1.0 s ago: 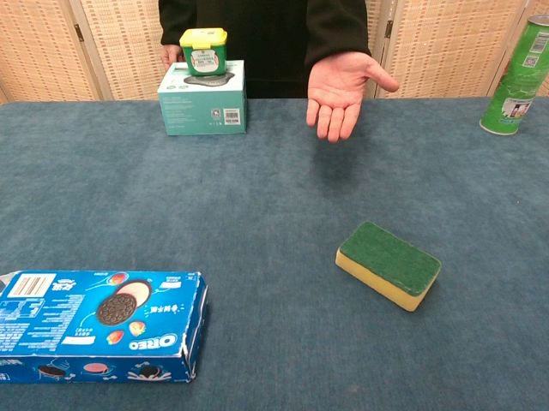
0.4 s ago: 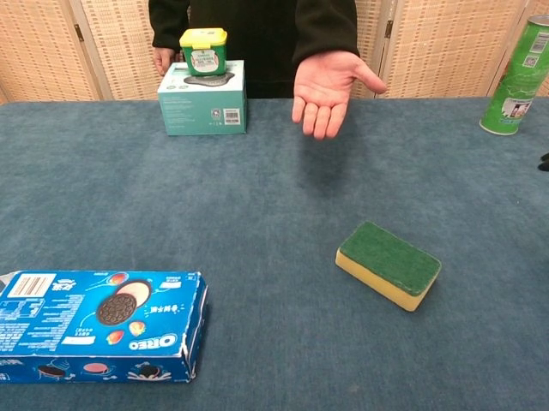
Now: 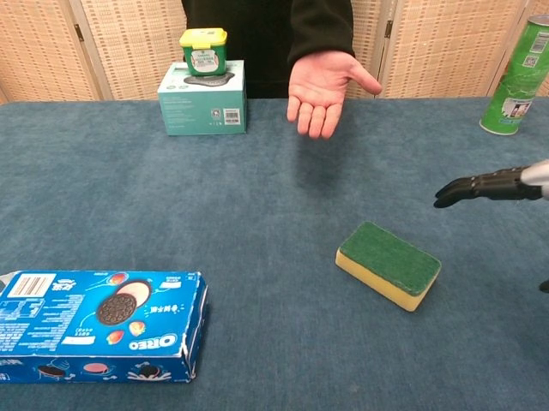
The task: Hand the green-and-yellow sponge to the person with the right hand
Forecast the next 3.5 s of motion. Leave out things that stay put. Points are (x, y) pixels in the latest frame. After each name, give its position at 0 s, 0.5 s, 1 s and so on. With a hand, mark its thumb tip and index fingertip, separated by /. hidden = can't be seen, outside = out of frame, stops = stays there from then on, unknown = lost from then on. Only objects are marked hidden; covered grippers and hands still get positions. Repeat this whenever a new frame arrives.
green-and-yellow sponge: (389, 265) (389, 265) (388, 267) (370, 216) (334, 118) (312, 60) (309, 83) (309, 105)
silver-and-black robot hand: (540, 288)/(434, 205) (453, 283)/(366, 221) (422, 292)/(342, 236) (397, 238)/(331, 186) (356, 140)/(300, 82) (326, 81)/(278, 24) (356, 84)/(302, 14) (394, 80)/(335, 0)
human hand on the right: (380, 90)/(326, 137) (373, 90)/(316, 135) (376, 94)/(320, 140) (379, 93)/(324, 140) (379, 96)/(322, 143) (373, 103)/(315, 146) (370, 107)/(314, 145) (371, 107)/(315, 144)

